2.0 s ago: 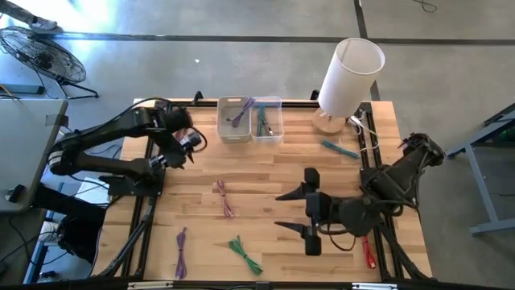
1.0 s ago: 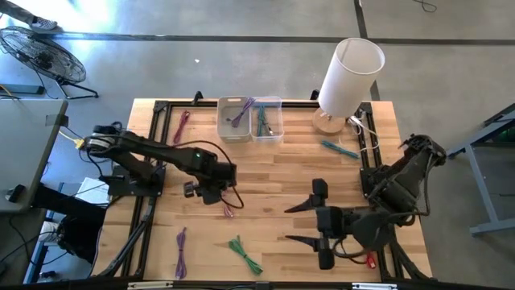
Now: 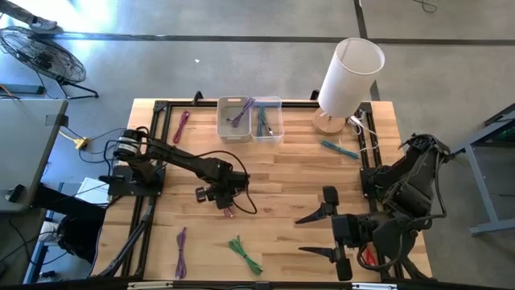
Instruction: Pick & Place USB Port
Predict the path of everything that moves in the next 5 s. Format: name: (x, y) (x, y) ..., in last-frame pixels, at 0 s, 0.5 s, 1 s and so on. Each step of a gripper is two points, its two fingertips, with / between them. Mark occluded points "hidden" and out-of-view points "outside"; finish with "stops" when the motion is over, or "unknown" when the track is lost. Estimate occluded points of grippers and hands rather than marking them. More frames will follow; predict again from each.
light pink coiled cable: (224, 199) hidden (254, 158) (216, 109) (210, 88) (223, 101) (228, 107) (228, 108) (229, 115) (231, 121) (232, 121)
robot's left gripper: (227, 197)/(219, 199) (224, 195)/(223, 196) (238, 178)/(238, 178) (214, 115)/(215, 115) (210, 93)/(211, 93) (225, 105)/(225, 105) (229, 109)/(230, 109) (229, 110)/(229, 110) (226, 107)/(229, 108) (234, 104)/(237, 106) (237, 107)/(238, 112)
robot's right gripper: (299, 247)/(296, 224) (299, 247)/(296, 224) (300, 248)/(296, 224) (306, 252)/(302, 228) (306, 252)/(303, 228) (306, 252)/(303, 228) (306, 251)/(302, 227) (305, 250)/(302, 226) (305, 248)/(302, 225) (305, 248)/(303, 224) (305, 235)/(305, 212)

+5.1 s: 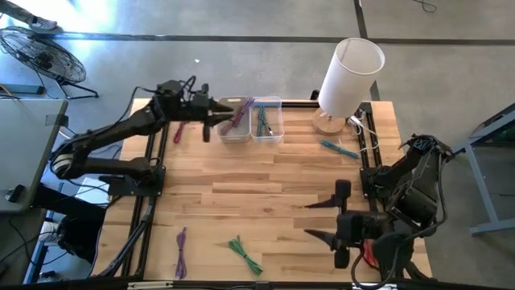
robot's left gripper: (233, 110)/(233, 115) (206, 135)/(205, 140) (197, 139)/(196, 145) (197, 141)/(195, 147) (195, 145)/(194, 151) (195, 146)/(193, 151) (195, 146)/(194, 151) (195, 146)/(194, 151) (195, 144)/(194, 150) (195, 144)/(194, 150) (195, 137)/(194, 142)
robot's right gripper: (305, 229)/(305, 207) (310, 200)/(315, 182) (323, 222)/(333, 210) (337, 252)/(351, 243) (349, 259)/(363, 251) (358, 254)/(371, 246) (355, 254)/(367, 246) (357, 251)/(370, 244) (359, 249)/(372, 243) (357, 249)/(370, 243) (357, 250)/(367, 245)

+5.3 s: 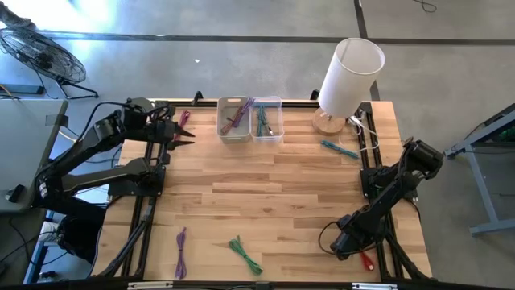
red coiled cable: (360, 252) (336, 239) (291, 207) (260, 181) (252, 176) (250, 175) (251, 175) (249, 174) (247, 173) (247, 175) (240, 165)
robot's left gripper: (194, 137)/(194, 143) (195, 140)/(195, 146) (201, 146)/(198, 151) (208, 135)/(201, 146) (236, 156)/(230, 167) (250, 163)/(243, 174) (251, 166)/(243, 178) (251, 168)/(243, 179) (254, 168)/(247, 180) (252, 172)/(251, 174) (249, 168)/(248, 170)
robot's right gripper: (358, 247)/(360, 246) (341, 243)/(343, 242) (286, 209)/(287, 208) (255, 182)/(256, 180) (248, 176)/(248, 174) (248, 177)/(248, 176) (248, 176)/(248, 175) (247, 172)/(247, 171) (245, 176)/(245, 175) (245, 177)/(245, 176) (249, 195)/(249, 181)

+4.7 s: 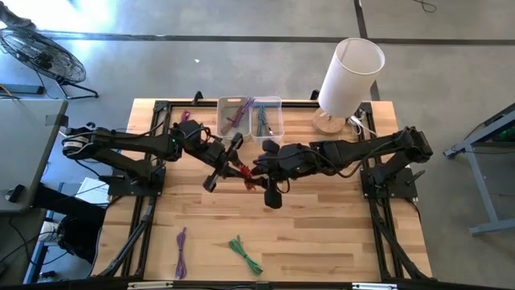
red coiled cable: (246, 176) (237, 157) (226, 146) (224, 135) (227, 122) (231, 119) stops
robot's left gripper: (252, 171)/(251, 173) (241, 154)/(241, 157) (223, 132)/(223, 133) (223, 123)/(222, 124) (223, 117)/(222, 118) (227, 124)/(226, 124) (230, 125)/(229, 126) (230, 123)/(226, 125) (218, 115)/(213, 117) (221, 117)/(217, 122) (187, 119)/(187, 125)
robot's right gripper: (245, 185)/(245, 180) (253, 204)/(252, 186) (269, 208)/(267, 190) (277, 195)/(276, 177) (281, 188)/(281, 171) (278, 179)/(280, 163) stops

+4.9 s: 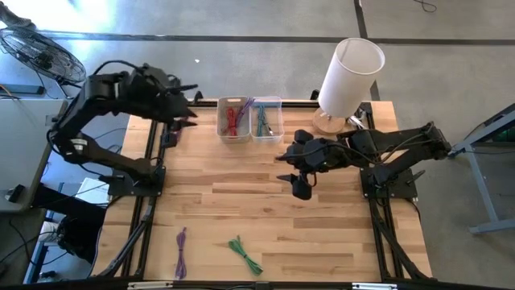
robot's left gripper: (196, 117)/(195, 124) (187, 135)/(188, 141) (175, 132)/(177, 137) (171, 117)/(173, 123) (162, 117)/(169, 127) (171, 118)/(179, 126) (171, 120)/(179, 127) (176, 126)/(184, 132) (177, 125)/(186, 130) (175, 129)/(184, 132) (177, 124)/(187, 128)
robot's right gripper: (277, 177)/(278, 161) (279, 186)/(278, 169) (280, 191)/(279, 174) (280, 192)/(279, 174) (282, 195)/(281, 177) (281, 192)/(281, 175) (281, 192)/(281, 175) (281, 192)/(281, 175) (283, 195)/(283, 179) (287, 200)/(288, 183) (288, 200)/(288, 182)

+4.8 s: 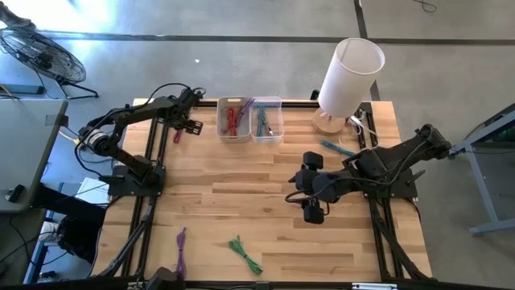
magenta coiled cable: (182, 126) (182, 126) (182, 128) (183, 129) (188, 131) (190, 132) (189, 127) (201, 139) (219, 160) (228, 165) (229, 165)
robot's left gripper: (178, 125)/(188, 128) (176, 125)/(186, 129) (176, 135)/(186, 137) (179, 136)/(183, 138) (183, 140)/(184, 140) (192, 138)/(193, 139) (193, 131)/(193, 131) (211, 153)/(211, 154) (225, 167)/(224, 168) (232, 171)/(231, 172) (232, 170)/(232, 170)
robot's right gripper: (288, 200)/(288, 183) (288, 200)/(289, 183) (288, 203)/(290, 185) (288, 202)/(290, 185) (286, 202)/(288, 185) (284, 200)/(286, 182) (272, 198)/(272, 180) (256, 192)/(255, 173) (238, 175)/(239, 157) (231, 168)/(231, 151) (230, 175)/(229, 158)

